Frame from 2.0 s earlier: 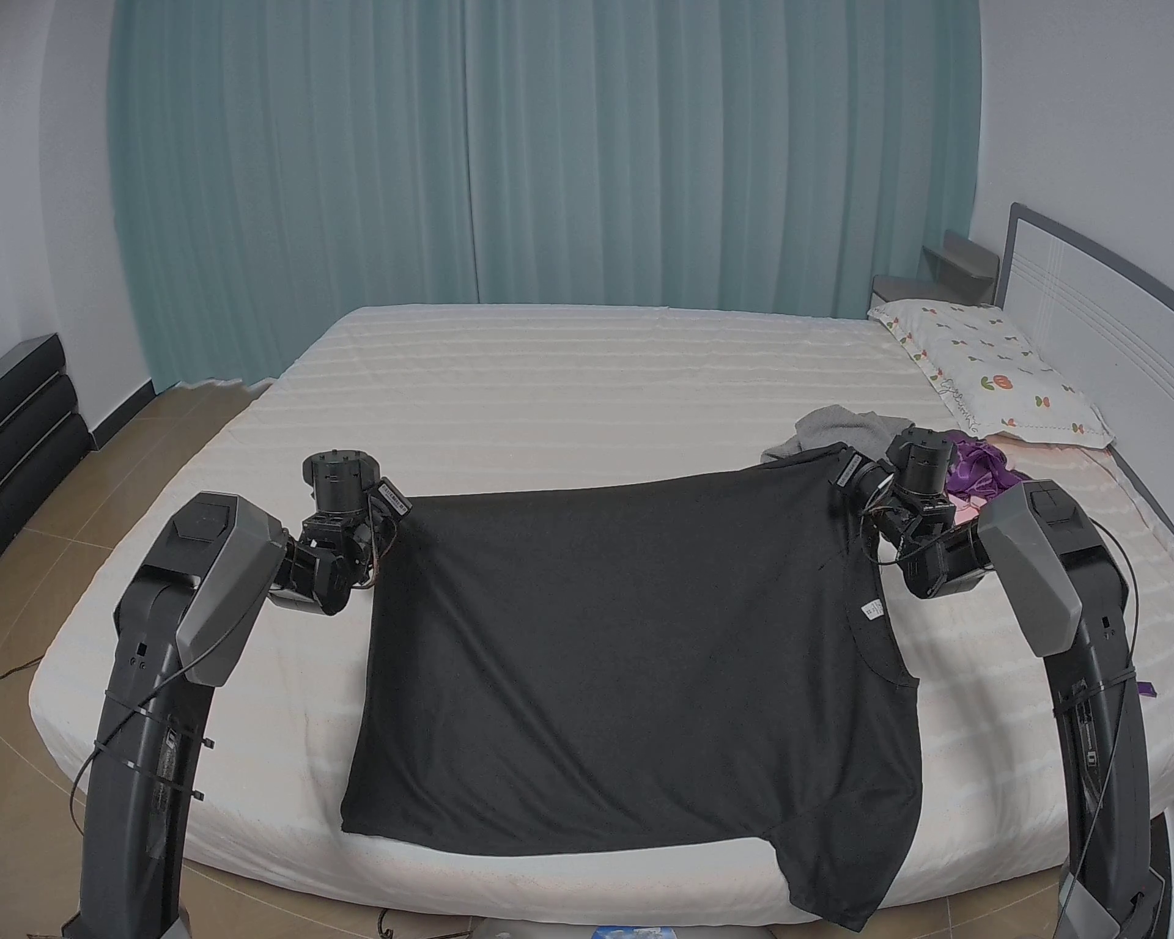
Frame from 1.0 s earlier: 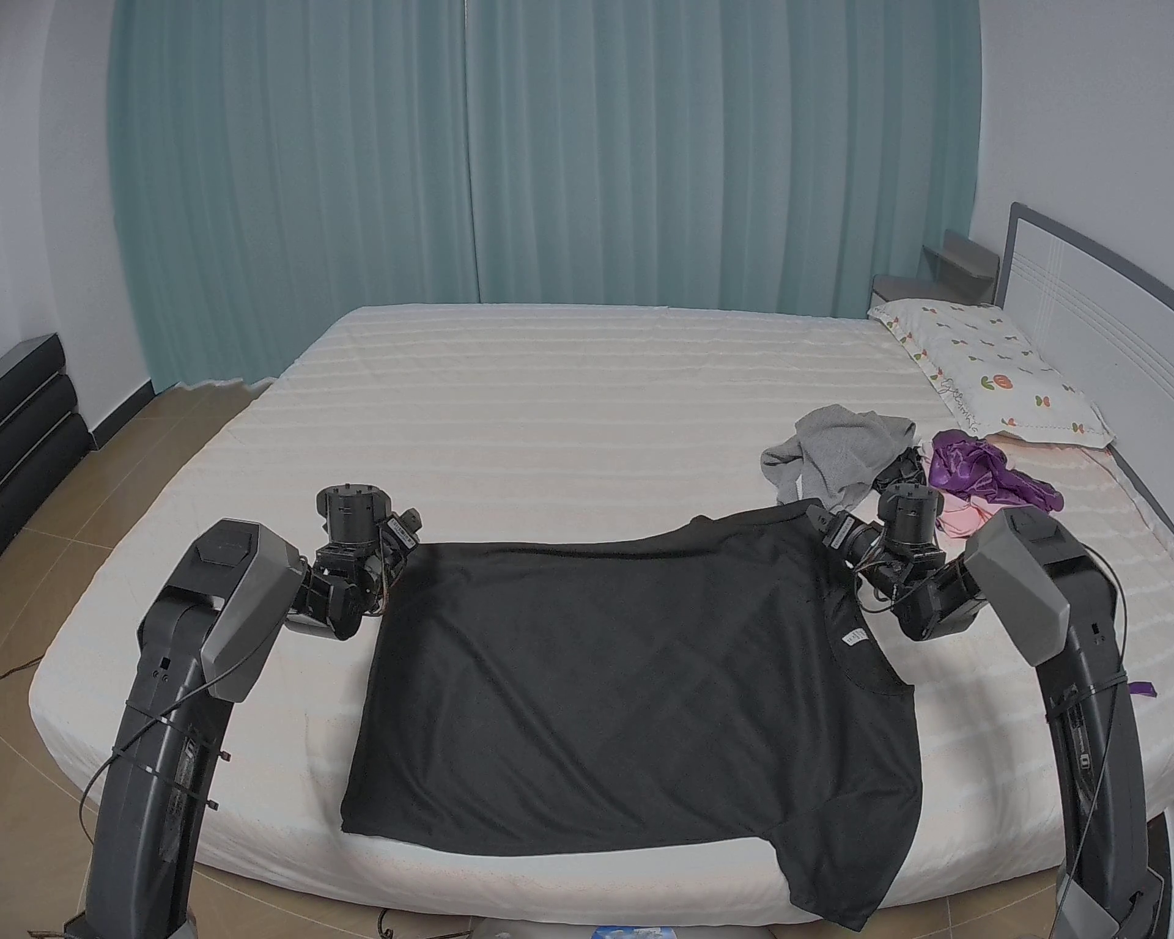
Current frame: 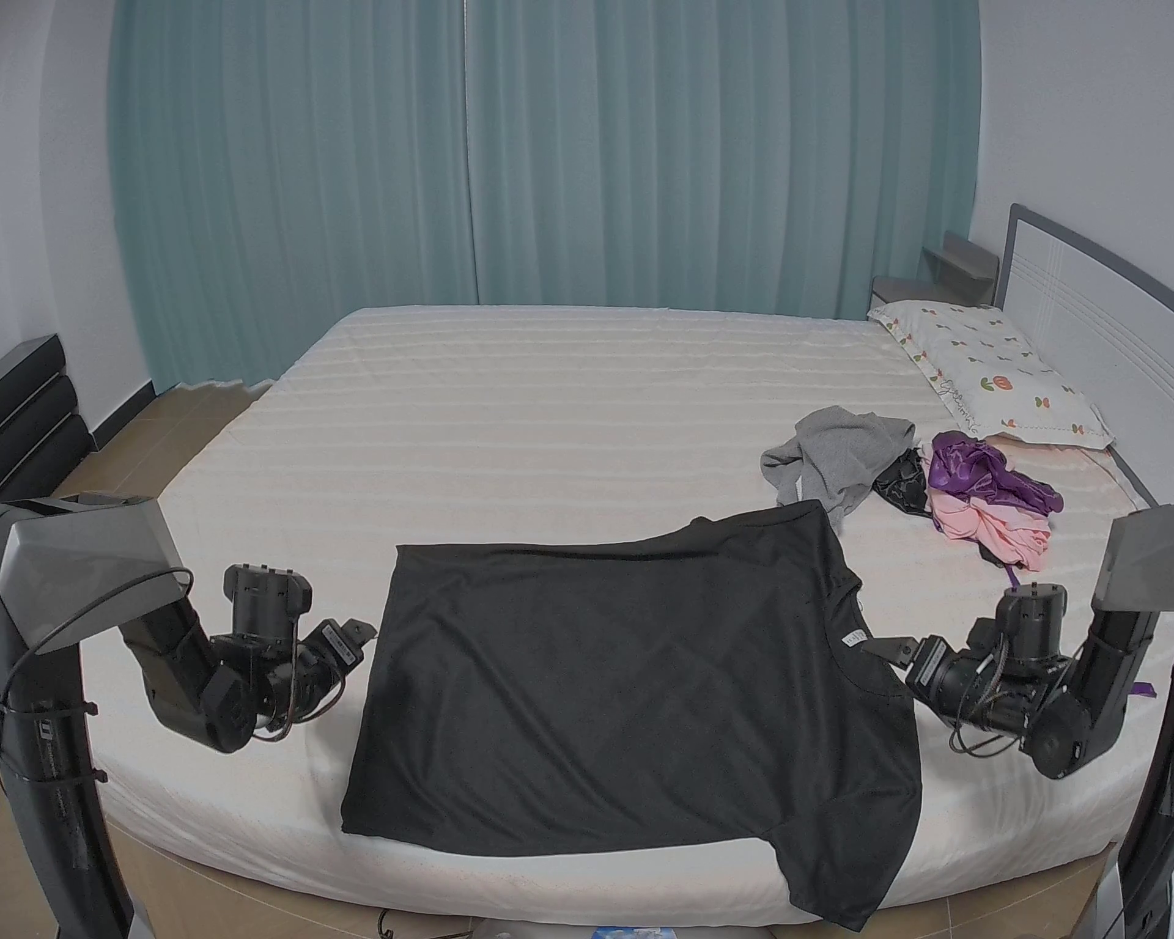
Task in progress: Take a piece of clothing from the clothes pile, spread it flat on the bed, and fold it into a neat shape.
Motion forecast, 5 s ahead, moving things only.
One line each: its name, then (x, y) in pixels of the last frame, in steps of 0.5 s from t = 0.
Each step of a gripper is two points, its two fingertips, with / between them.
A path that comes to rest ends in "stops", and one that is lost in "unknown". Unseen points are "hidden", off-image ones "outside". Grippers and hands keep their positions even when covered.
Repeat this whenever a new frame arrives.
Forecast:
black T-shirt: (642, 695) (642, 686) (634, 679) (626, 671) (618, 664) (617, 649) stops
robot's left gripper: (317, 687)/(372, 636) (331, 736)/(384, 682) (338, 753)/(390, 699) (341, 757)/(394, 704) (337, 756)/(390, 703) (323, 757)/(377, 708) (324, 767)/(383, 725) (340, 764)/(344, 762) (330, 774)/(335, 771) (328, 779)/(390, 747) (325, 755)/(386, 728)
robot's right gripper: (867, 649)/(910, 691) (873, 696)/(910, 740) (869, 718)/(908, 762) stops

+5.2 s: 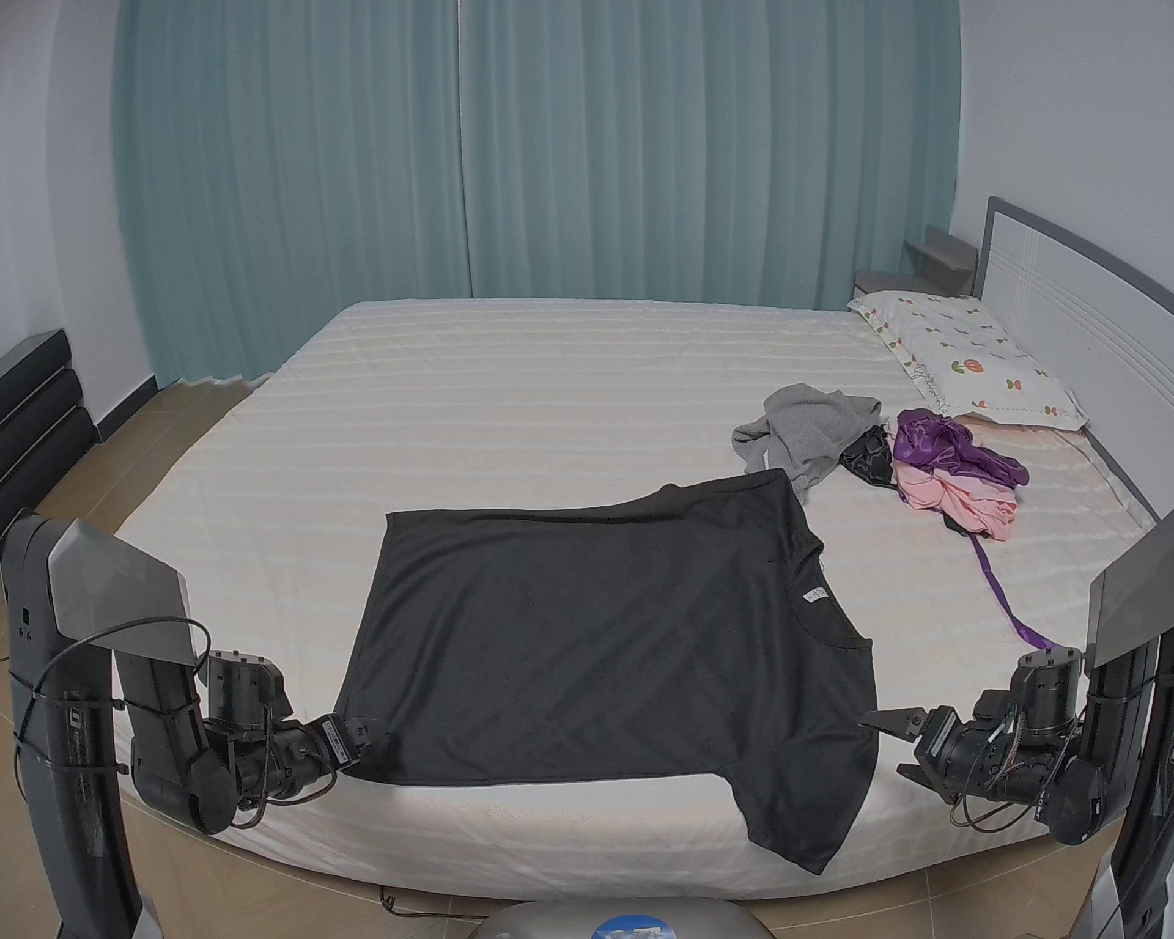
robot's left gripper: (324, 755)/(385, 728) (335, 747)/(339, 745) (327, 741)/(330, 738) stops
robot's right gripper: (866, 720)/(901, 767) (858, 722)/(895, 767) (837, 714)/(879, 752) (835, 696)/(880, 729) (860, 689)/(862, 691) (857, 660)/(860, 662) (851, 659)/(894, 693) (829, 724)/(877, 745) (814, 732)/(865, 751) (842, 733)/(845, 734) (876, 747)/(879, 748)

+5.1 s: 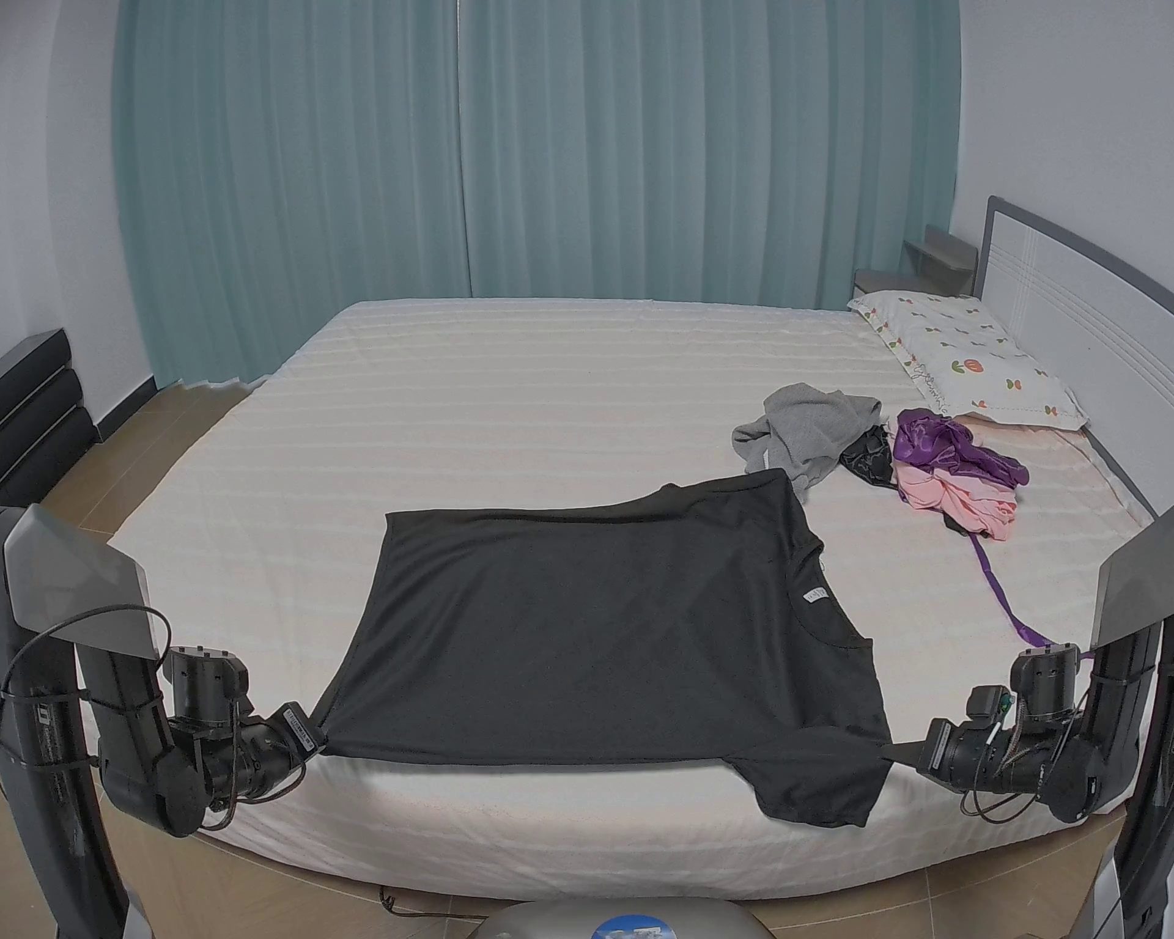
black T-shirt: (611, 640) (614, 652) (617, 664) (620, 677) (622, 698) (622, 720) (620, 723) (617, 700) (615, 686) stops
robot's left gripper: (316, 738)/(320, 735) (309, 755)/(313, 752) (307, 771)/(311, 770) (303, 786)/(308, 785) (297, 807)/(302, 806) (289, 844)/(293, 844) (282, 851)/(287, 851) (278, 738)/(282, 737) (274, 718)/(278, 716) (269, 736)/(273, 735) (284, 703)/(289, 702)
robot's right gripper: (883, 752)/(886, 754) (895, 765)/(897, 766) (903, 796)/(905, 797) (913, 805)/(915, 806) (924, 825)/(927, 825) (935, 843)/(938, 843) (940, 847)/(943, 846) (949, 769)/(951, 769) (948, 748)/(951, 748) (947, 776)/(949, 776) (938, 730)/(941, 731)

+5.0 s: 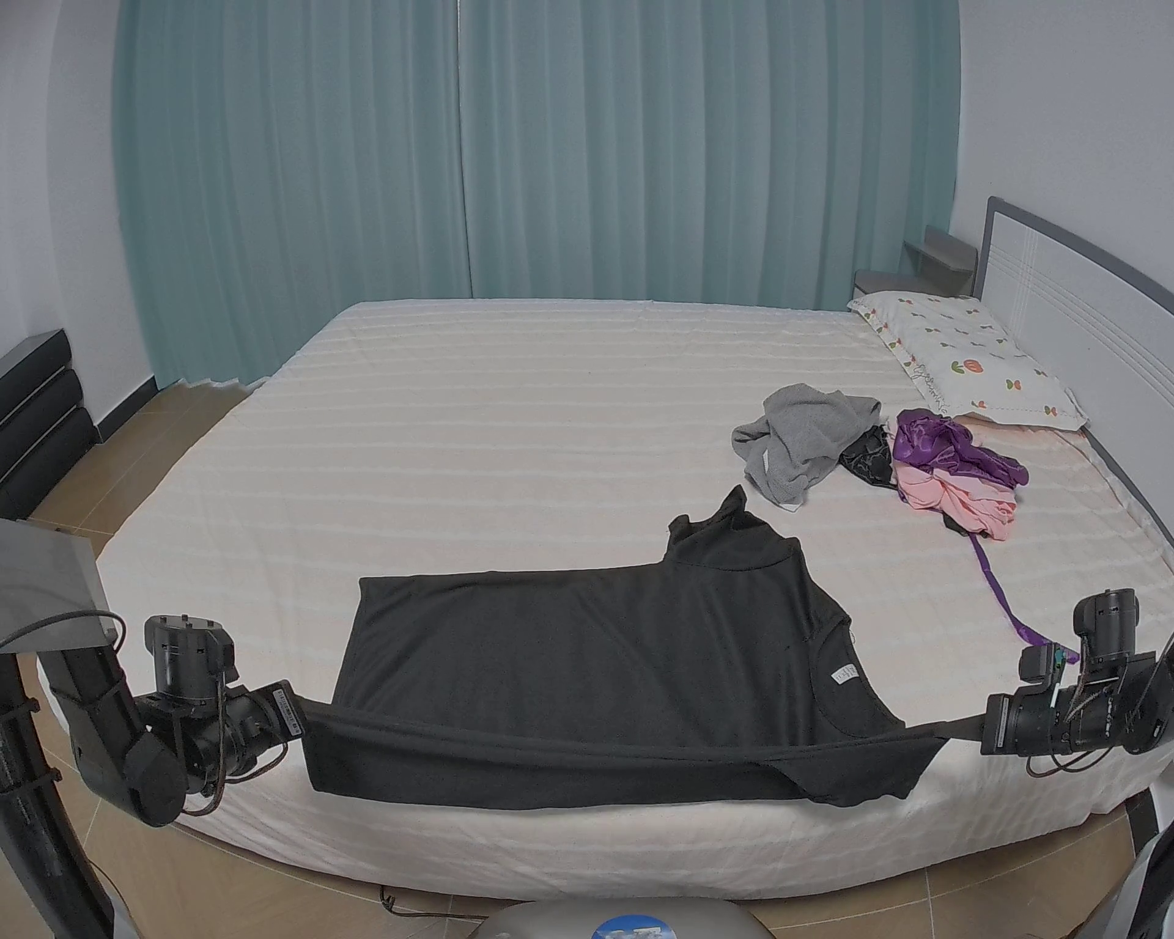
black T-shirt: (611, 682) (607, 679) (609, 679) (609, 679) (609, 679) (609, 679) (609, 682) (609, 697) (602, 711) (593, 712) (593, 713)
robot's left gripper: (284, 703)/(289, 702) (287, 691)/(292, 690) (304, 691)/(308, 689) (305, 695)/(309, 693) (324, 689)/(329, 686) (309, 708)/(369, 675) (294, 685)/(344, 636) (295, 690)/(344, 639) (307, 702)/(358, 651) (313, 703)/(368, 660) (330, 708)/(355, 692)
robot's right gripper: (938, 730)/(941, 731) (910, 702)/(913, 703) (908, 673)/(910, 674) (906, 679)/(908, 679) (887, 671)/(890, 672) (845, 665)/(894, 685) (866, 640)/(904, 681) (864, 669)/(898, 713) (862, 678)/(897, 721) (855, 686)/(891, 728) (854, 688)/(891, 729)

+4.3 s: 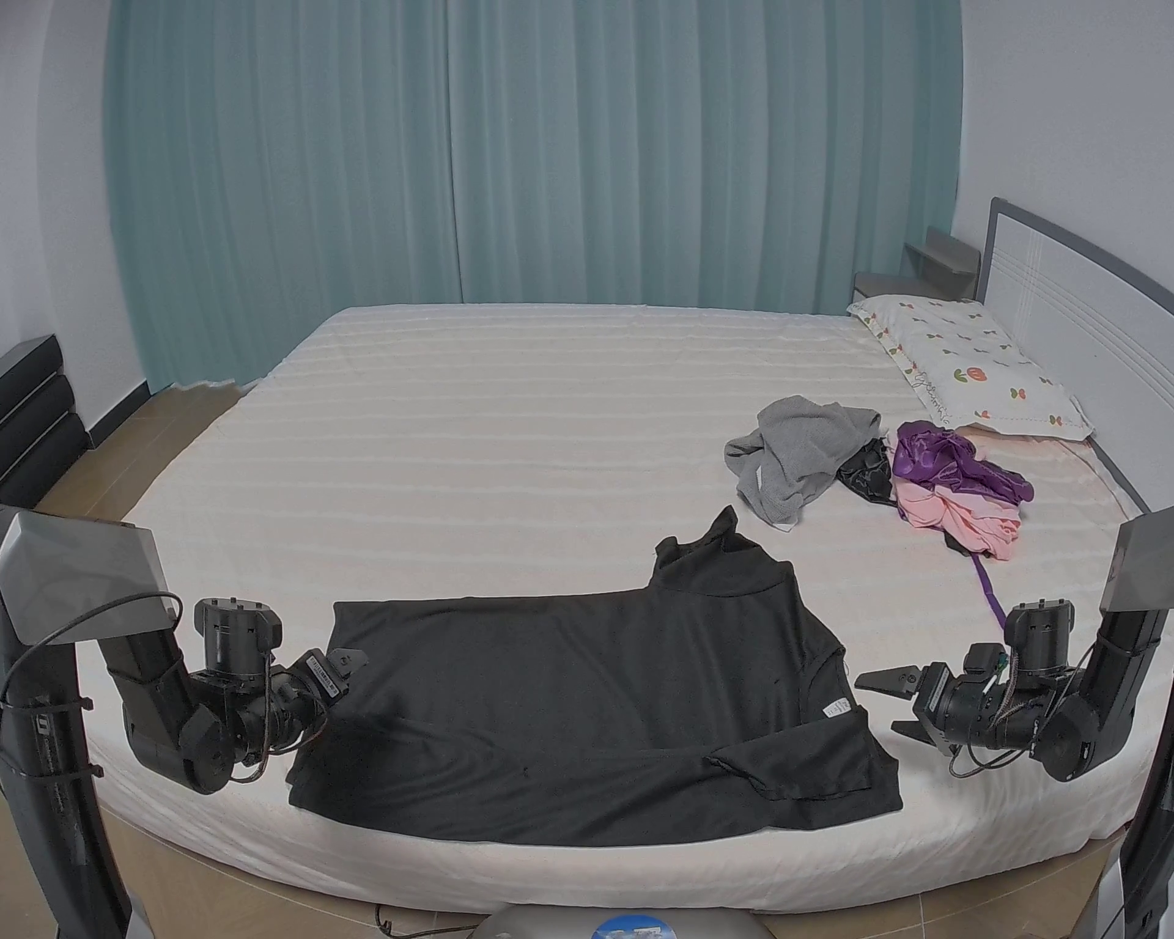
robot's left gripper: (308, 705)/(362, 660) (315, 710)/(372, 671) (329, 712)/(332, 710) (315, 705)/(318, 703) (313, 705)/(317, 702) (304, 714)/(308, 712) (292, 713)/(296, 710) (295, 711)/(299, 708) (295, 717)/(299, 715) (282, 723)/(286, 721) (259, 749)/(263, 747)
robot's right gripper: (858, 683)/(894, 725) (854, 687)/(890, 728) (847, 683)/(889, 722) (808, 675)/(858, 703) (813, 684)/(856, 701) (849, 693)/(852, 695) (867, 696)/(878, 702) (808, 693)/(862, 702) (836, 709)/(839, 709) (861, 727)/(864, 728) (895, 751)/(898, 751)

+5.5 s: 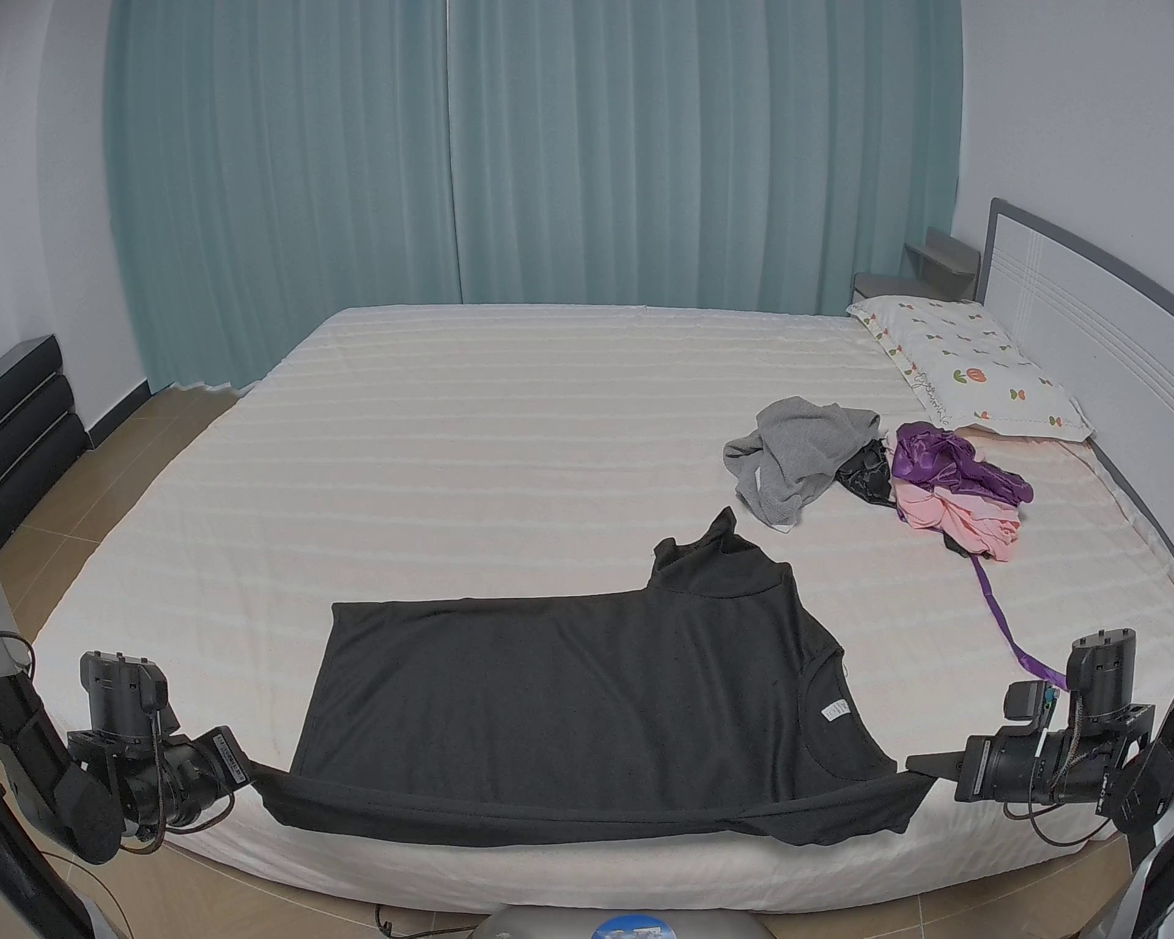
black T-shirt: (591, 715) (592, 722) (591, 721) (591, 717) (591, 715) (591, 715) (591, 715) (591, 715) (591, 710) (592, 686) (593, 677)
robot's left gripper: (240, 762)/(244, 760) (241, 774)/(244, 772) (255, 761)/(259, 760) (274, 732)/(278, 730) (295, 727)/(299, 726) (271, 737)/(333, 705) (271, 741)/(327, 696) (287, 761)/(335, 709) (293, 772)/(340, 721) stops
robot's right gripper: (910, 762)/(913, 763) (910, 785)/(912, 785) (901, 759)/(904, 759) (867, 722)/(870, 722) (847, 708)/(851, 709) (819, 705)/(875, 723) (816, 703)/(865, 724) (813, 721)/(853, 763) (807, 741)/(847, 783) stops

